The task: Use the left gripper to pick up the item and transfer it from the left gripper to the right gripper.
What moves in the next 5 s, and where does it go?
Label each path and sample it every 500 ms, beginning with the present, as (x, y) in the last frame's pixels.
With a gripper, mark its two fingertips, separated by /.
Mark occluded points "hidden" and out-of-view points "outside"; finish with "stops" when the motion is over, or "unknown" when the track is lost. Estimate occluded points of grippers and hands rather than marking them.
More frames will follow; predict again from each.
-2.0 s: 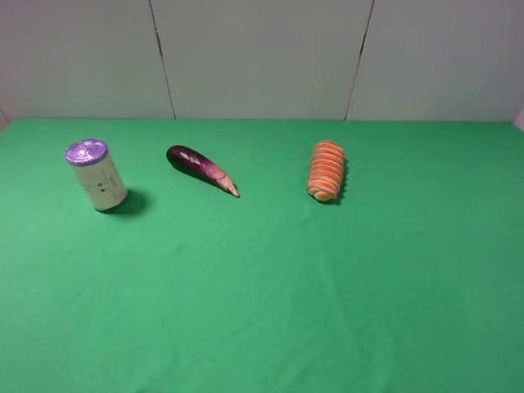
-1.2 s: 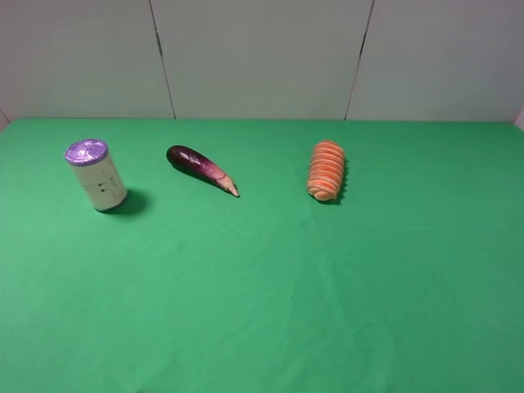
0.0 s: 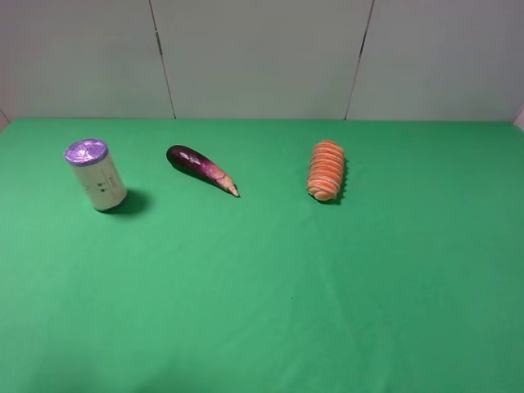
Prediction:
purple bag roll with white label: (97, 175) (97, 175) (97, 175) (97, 175) (97, 175) (97, 175) (97, 175) (99, 175) (99, 174) (94, 148) (81, 117)
left gripper: outside outside outside (8, 141)/(78, 140) (40, 157)/(105, 157) (67, 171)/(128, 172) (72, 180)/(131, 182) (80, 180)/(121, 180) (81, 180)/(121, 180) (76, 151)/(116, 151) (59, 119)/(105, 118)

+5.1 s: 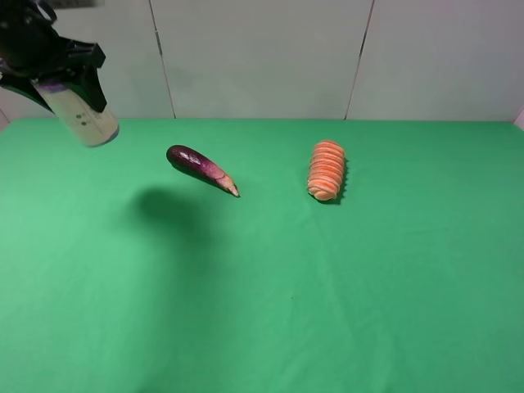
purple bag roll with white label: (77, 109) (94, 89) (132, 79) (183, 73) (243, 66) (281, 30) (290, 17) (296, 43) (302, 74) (313, 81) (322, 73)
left gripper: (54, 111)/(102, 110) (75, 97)/(119, 87) (114, 89)/(155, 72) (165, 85)/(207, 62) (222, 81)/(267, 53) (261, 55)/(303, 10) (270, 44)/(311, 0) (278, 67)/(315, 23) (288, 95)/(321, 51) (300, 105)/(329, 57) (309, 101)/(334, 47)
right gripper: outside outside outside outside outside outside (451, 117)/(456, 107) (419, 123)/(423, 113) (381, 129)/(384, 120) (352, 133)/(355, 125) (338, 134)/(342, 124)

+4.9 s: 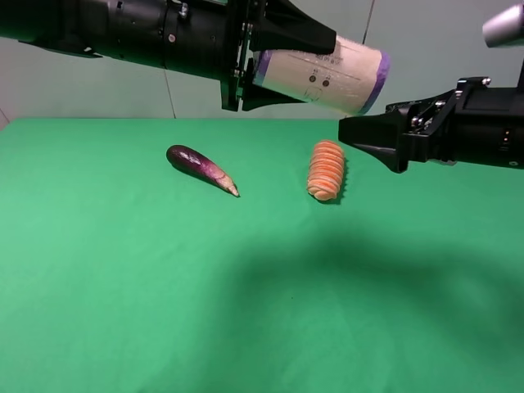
purple bag roll with white label: (323, 70) (319, 85) (320, 85) (318, 96) (316, 102) (319, 95) (329, 84) (345, 87) stops
left gripper: (309, 99)/(335, 44) (305, 113)/(332, 61) (306, 116)/(332, 60) (301, 126)/(329, 71) (298, 132)/(327, 78) (302, 125)/(329, 69) (313, 117)/(339, 57) (327, 121)/(357, 61) (330, 124)/(360, 64) (330, 125)/(362, 58) (329, 130)/(369, 37)
right gripper: (339, 133)/(341, 126) (331, 135)/(347, 111) (325, 136)/(352, 103) (321, 137)/(354, 97) (320, 139)/(354, 93) (319, 139)/(354, 93) (319, 138)/(354, 91) (320, 137)/(353, 92) (324, 132)/(351, 96) (325, 134)/(352, 96) (325, 137)/(352, 97)

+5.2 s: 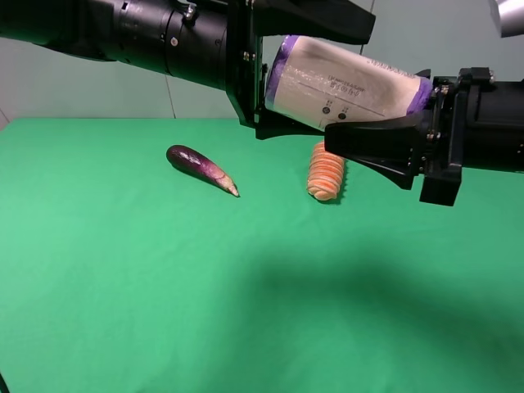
purple bag roll with white label: (346, 88) (346, 88) (346, 88) (346, 88) (346, 88) (346, 88) (347, 87) (348, 87) (349, 87) (350, 87) (356, 120)
left gripper: (329, 132)/(371, 30) (295, 120)/(326, 27) (229, 109)/(263, 39) (163, 99)/(200, 52) (97, 88)/(138, 65) (81, 158)/(88, 157) (33, 183)/(38, 185) outside outside outside outside
right gripper: (325, 138)/(352, 97) (325, 138)/(352, 97) (325, 138)/(352, 97) (325, 138)/(352, 97) (325, 138)/(352, 97) (325, 138)/(352, 97) (325, 137)/(352, 98) (326, 137)/(353, 98) (326, 135)/(353, 98) (327, 133)/(354, 98) (335, 160)/(356, 128)

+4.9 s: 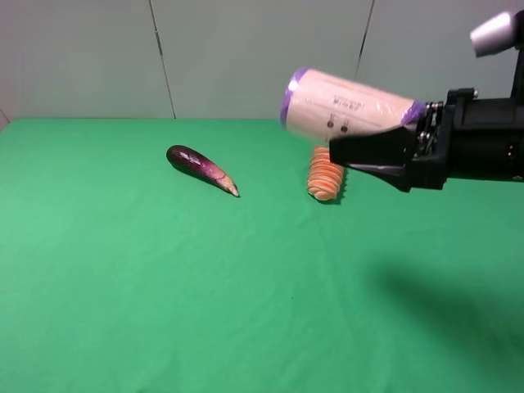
purple bag roll with white label: (352, 111) (376, 170) (388, 201) (391, 203) (390, 210) (389, 217) (404, 239) (413, 253) stops
right gripper: (330, 151)/(353, 120) (361, 203)/(372, 174) (378, 228)/(382, 201) (380, 228)/(384, 204) (379, 234)/(383, 210) (379, 239)/(381, 216) (372, 239)/(388, 220) (371, 238)/(389, 218) (389, 226)/(403, 211) (417, 208)/(423, 201) (506, 210)/(508, 204)

